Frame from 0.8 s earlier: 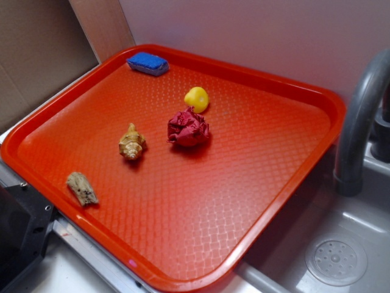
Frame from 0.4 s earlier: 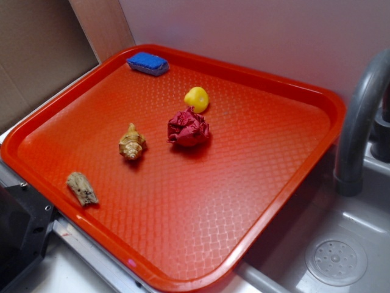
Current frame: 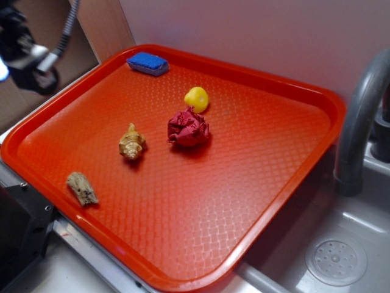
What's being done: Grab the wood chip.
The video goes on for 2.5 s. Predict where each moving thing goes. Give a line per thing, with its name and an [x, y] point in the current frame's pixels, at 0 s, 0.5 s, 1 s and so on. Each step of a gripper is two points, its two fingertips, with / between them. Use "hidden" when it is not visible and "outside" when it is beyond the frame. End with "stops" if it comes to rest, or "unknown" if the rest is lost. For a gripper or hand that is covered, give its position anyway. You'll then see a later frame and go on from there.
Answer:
wood chip: [82, 189] [82, 189] [82, 189] [83, 190] [88, 192] [96, 195]
robot's right gripper: [8, 70]/[48, 78] [33, 133]/[81, 135] [55, 154]/[97, 156] [69, 175]/[108, 177] [85, 179]/[122, 182] [99, 182]/[121, 187]

